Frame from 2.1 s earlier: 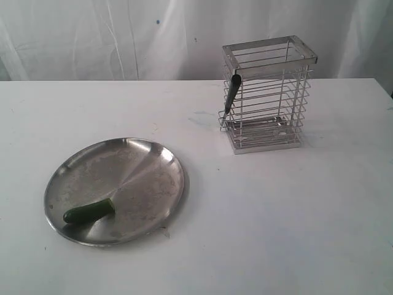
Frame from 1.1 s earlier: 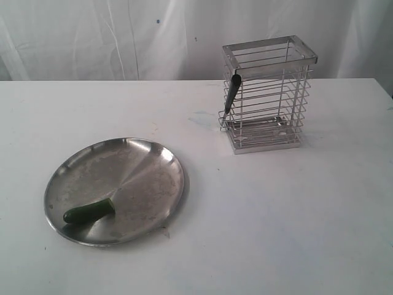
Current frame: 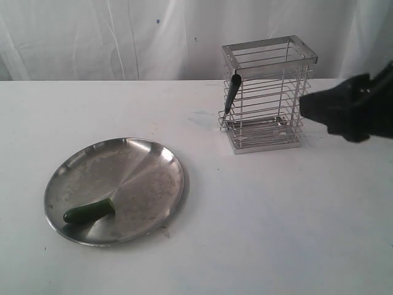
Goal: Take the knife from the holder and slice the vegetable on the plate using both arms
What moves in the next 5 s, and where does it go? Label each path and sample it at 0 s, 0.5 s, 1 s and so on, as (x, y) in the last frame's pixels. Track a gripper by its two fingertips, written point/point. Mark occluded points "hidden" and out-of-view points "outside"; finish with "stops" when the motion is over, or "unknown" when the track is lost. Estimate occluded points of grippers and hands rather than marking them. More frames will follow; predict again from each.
black knife: (232, 97) (232, 97) (232, 97) (232, 97) (236, 88) (241, 77) (212, 103) (196, 115) (189, 109) (165, 84) (141, 59)
wire knife holder: (267, 95) (267, 95) (267, 95) (267, 95) (262, 96) (255, 97) stops
right gripper: (301, 111)/(301, 100) (226, 57)/(223, 43) (221, 80)/(235, 75) (225, 89)/(235, 87) (237, 72)/(245, 70) (251, 48)/(259, 47) (230, 81)/(237, 74) (219, 98)/(225, 87) (211, 93)/(217, 82) (190, 68)/(197, 56) (170, 42)/(177, 30)

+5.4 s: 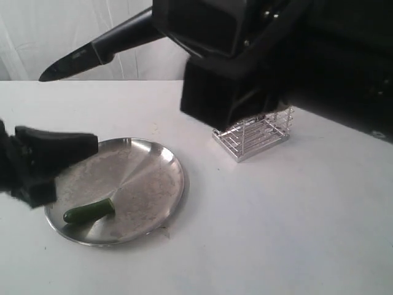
black knife: (122, 39) (104, 54) (92, 70) (88, 79) (129, 97) (153, 121) (168, 147) (167, 137) (162, 130) (157, 131) (157, 133)
green cucumber piece: (89, 211) (89, 211) (89, 211) (89, 211) (89, 211) (89, 211) (89, 211) (89, 211) (90, 210) (97, 215) (98, 217)
left gripper: (97, 146)/(96, 140) (88, 94)/(88, 89) (84, 73)/(84, 68) (87, 81)/(86, 75) (89, 82)/(88, 76) (94, 131)/(88, 117) (101, 193)/(87, 168) (93, 224)/(86, 198) (93, 220)/(90, 197) (107, 213)/(107, 187) (100, 226)/(95, 202)
right gripper: (154, 22)/(161, 9) (129, 62)/(143, 49) (119, 105)/(136, 92) (116, 124)/(133, 111) (150, 124)/(165, 113) (169, 135)/(182, 125) (182, 150)/(194, 141) (179, 141)/(192, 132) (174, 135)/(187, 126) (168, 136)/(183, 127) (168, 137)/(182, 128)

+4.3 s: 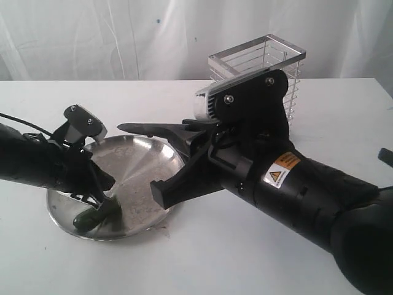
black knife: (157, 130) (157, 133) (157, 133) (158, 131) (155, 140) (149, 149) (137, 160) (127, 174) (125, 179) (124, 184) (123, 187)
green cucumber piece: (96, 214) (98, 216) (96, 218) (90, 194) (90, 194) (90, 195) (90, 197) (91, 196) (92, 194) (94, 191) (94, 189)
left gripper: (111, 205)/(114, 181) (101, 224)/(98, 197) (99, 230)/(89, 209) (100, 209)/(88, 189) (105, 207)/(91, 187) (104, 197)/(90, 177) (94, 182)/(87, 164) (91, 181)/(90, 168) stops
right gripper: (168, 136)/(183, 126) (168, 137)/(182, 128) (168, 137)/(182, 128) (168, 136)/(182, 126) (166, 147)/(177, 138) (160, 156)/(170, 148) (148, 167)/(157, 159) (140, 180)/(148, 172) (139, 187)/(147, 179) (138, 193)/(146, 186) (138, 196)/(145, 190)

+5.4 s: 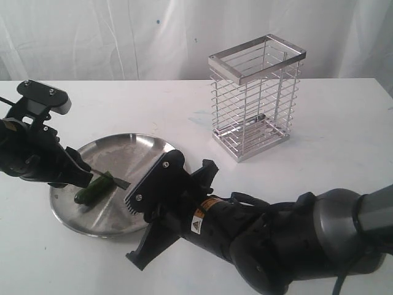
left gripper: (91, 181)/(90, 168) (91, 181)/(90, 169) (91, 181)/(90, 169) (91, 181)/(90, 169) (91, 181)/(90, 169) (91, 181)/(90, 169) (92, 180)/(90, 168) (92, 178)/(90, 167) (104, 164)/(102, 156) (116, 164)/(114, 157) (125, 169)/(123, 162)

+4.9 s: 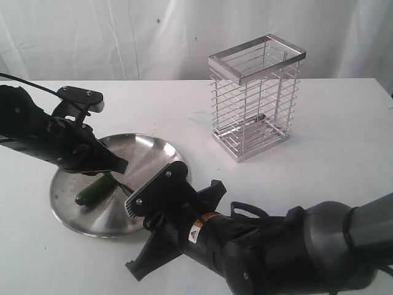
black knife: (123, 187) (123, 187) (123, 186) (124, 186) (124, 188) (126, 192) (128, 195) stops
left gripper: (125, 168)/(123, 162) (125, 170)/(123, 163) (125, 171)/(123, 163) (126, 172)/(124, 165) (129, 178)/(127, 170) (129, 173)/(128, 166) (128, 171)/(129, 164) (125, 180)/(126, 173) (124, 188)/(126, 180) (136, 188)/(139, 180) (139, 178)/(142, 170)
right gripper: (137, 202)/(144, 195) (137, 202)/(144, 195) (137, 201)/(144, 194) (137, 201)/(144, 194) (138, 202)/(145, 196) (139, 206)/(146, 200) (140, 210)/(147, 203) stops

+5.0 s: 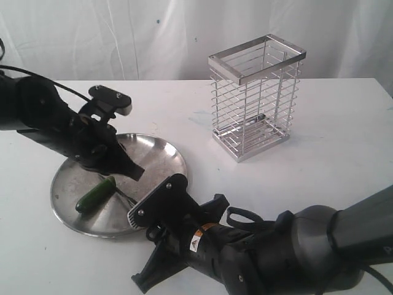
black knife: (127, 198) (127, 199) (123, 199) (119, 198) stops
left gripper: (139, 178)/(142, 170) (120, 178)/(124, 170) (113, 179)/(116, 171) (113, 179)/(116, 171) (110, 176)/(113, 168) (100, 173)/(103, 165) (101, 176)/(104, 168) (102, 179)/(105, 171) (108, 179)/(111, 171) (113, 185)/(116, 176) (115, 197)/(118, 189)
right gripper: (140, 213)/(147, 206) (140, 213)/(147, 207) (136, 213)/(143, 207) (131, 213)/(138, 206) stops

